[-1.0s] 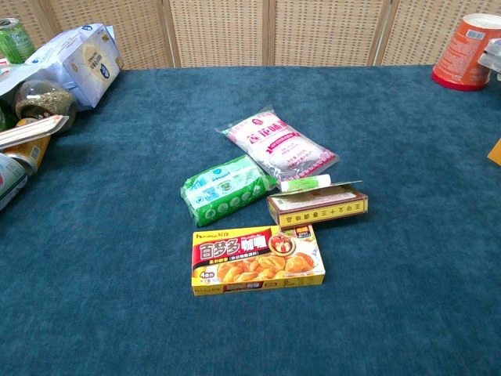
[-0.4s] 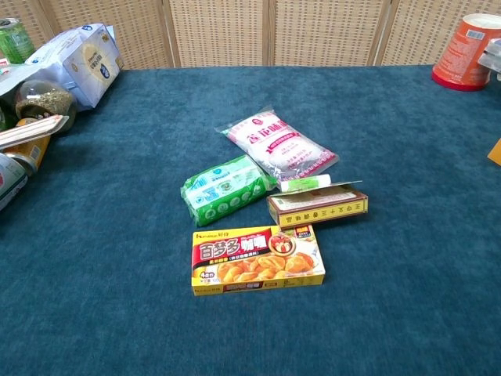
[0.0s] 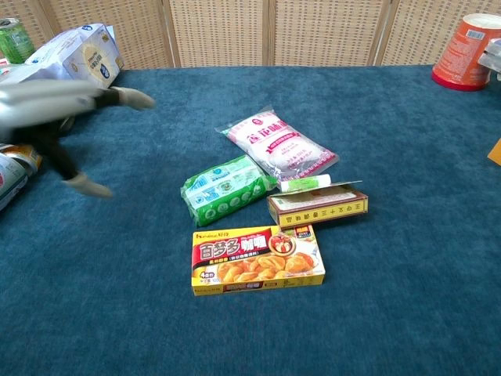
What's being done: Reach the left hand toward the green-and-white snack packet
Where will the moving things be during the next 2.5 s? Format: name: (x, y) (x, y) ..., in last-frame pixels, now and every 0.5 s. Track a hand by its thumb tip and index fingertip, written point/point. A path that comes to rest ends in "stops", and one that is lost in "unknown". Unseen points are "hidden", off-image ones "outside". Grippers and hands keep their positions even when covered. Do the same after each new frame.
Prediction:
green-and-white packet: (227, 190) (227, 189) (231, 183) (233, 170) (222, 105) (204, 29)
left robot hand: (110, 194)/(153, 103) (205, 217)/(241, 138) (215, 212)/(245, 143) (219, 200)/(241, 144) (210, 138)/(228, 78) (191, 67)/(208, 2)

